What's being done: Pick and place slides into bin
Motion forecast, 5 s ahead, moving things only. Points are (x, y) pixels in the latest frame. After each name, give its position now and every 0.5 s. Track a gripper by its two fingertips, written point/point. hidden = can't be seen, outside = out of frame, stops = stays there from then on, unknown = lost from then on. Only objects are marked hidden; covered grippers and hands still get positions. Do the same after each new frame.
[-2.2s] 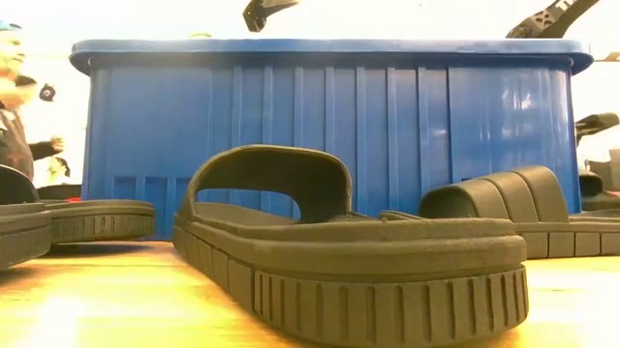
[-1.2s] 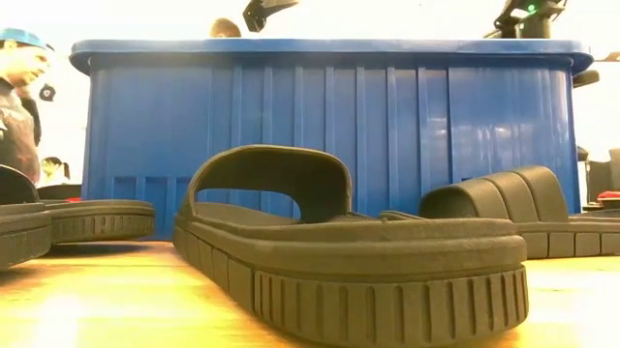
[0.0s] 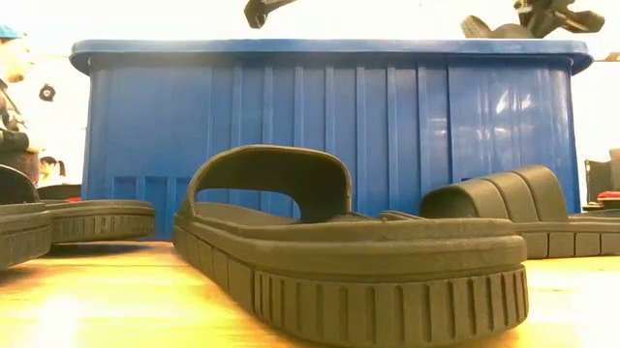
black slide sandal: (511, 41) (480, 0) hidden hidden (392, 3) (392, 16) (392, 29) (387, 38) (382, 43) stops
left gripper: (295, 0)/(289, 0) (296, 0)/(290, 0) outside outside (296, 2)/(290, 0) (297, 5)/(290, 2) (298, 8)/(291, 5) (312, 26)/(306, 2) (323, 41)/(318, 0) (329, 46)/(320, 1) (335, 48)/(325, 0)
right gripper: (518, 33)/(528, 37) (472, 8)/(480, 6) outside outside (393, 12)/(401, 12) (399, 23)/(407, 24) (405, 34)/(412, 36) (403, 42)/(411, 44) (398, 47)/(406, 49) stops

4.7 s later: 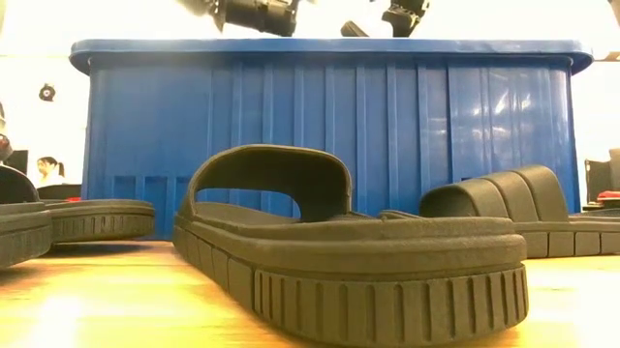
black slide sandal: (381, 44) (381, 45) (375, 47) (368, 45) (362, 39) (357, 36) (346, 30) (336, 17) (334, 15) (332, 10) (331, 6)
left gripper: (331, 46)/(320, 1) (337, 48)/(329, 0) (342, 52)/(347, 10) (342, 51)/(348, 23) (341, 45)/(344, 31) (339, 41)/(342, 34) (327, 30)/(330, 25) (312, 11)/(315, 6) (311, 10)/(313, 5) (309, 7)/(312, 3) (307, 4)/(310, 1)
right gripper: (395, 48)/(403, 50) (395, 49)/(403, 51) (390, 52)/(397, 54) (384, 50)/(393, 52) (381, 38)/(394, 37) (378, 25)/(399, 17) outside outside outside outside outside

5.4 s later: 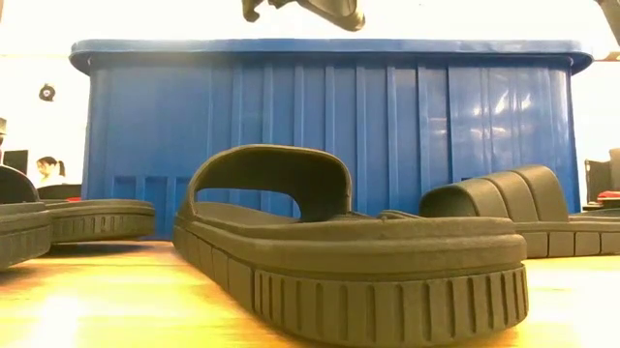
black slide sandal: (329, 3) (331, 1) (334, 0) (346, 0) (359, 1) (370, 3) (382, 5) hidden hidden hidden hidden
right gripper: outside outside outside outside outside outside (395, 6)/(404, 4) (387, 37)/(396, 36) (378, 68)/(388, 68) (375, 94)/(385, 94) (374, 115)/(384, 115)

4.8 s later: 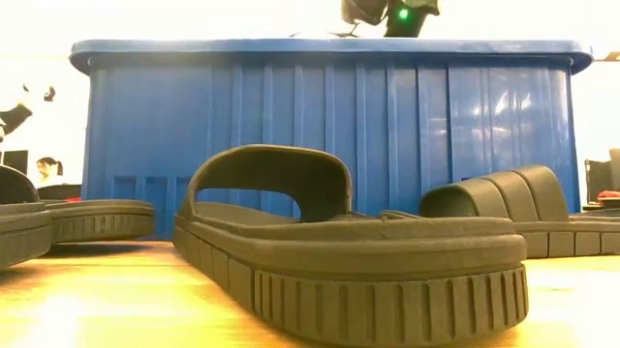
right gripper: (378, 104)/(387, 104) (368, 130)/(378, 130) (354, 150)/(363, 150) (348, 165)/(358, 165) (341, 174)/(357, 174) (336, 174)/(363, 174) (334, 171)/(367, 171) (334, 165)/(367, 165) (334, 159)/(368, 159) (338, 139)/(374, 139) (347, 97)/(385, 97)

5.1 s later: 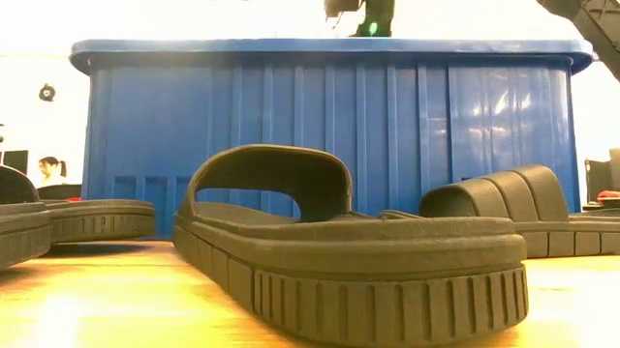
right gripper: (349, 87)/(387, 87) outside outside outside outside outside (603, 52)/(618, 87) (557, 111)/(588, 156) (524, 137)/(557, 170) (499, 166)/(539, 187) (492, 184)/(536, 197)

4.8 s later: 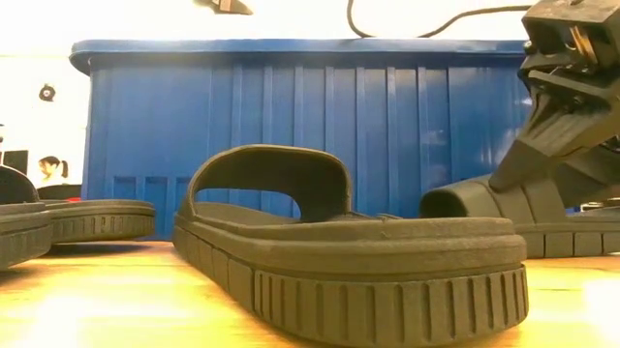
black slide sandal: (516, 217) (528, 217) (501, 103) (511, 50) hidden hidden hidden hidden hidden hidden hidden
left gripper: (253, 14)/(248, 10) (253, 14)/(248, 10) (253, 15)/(248, 11) (254, 14)/(249, 10) (259, 11)/(254, 7) (277, 7)/(271, 4) (294, 3)/(287, 1) (335, 4)/(325, 0) (368, 6)/(356, 0) outside outside
right gripper: (491, 185)/(541, 200) (492, 184)/(528, 191) (457, 50)/(496, 59) (466, 10)/(504, 17) outside outside outside outside outside outside outside

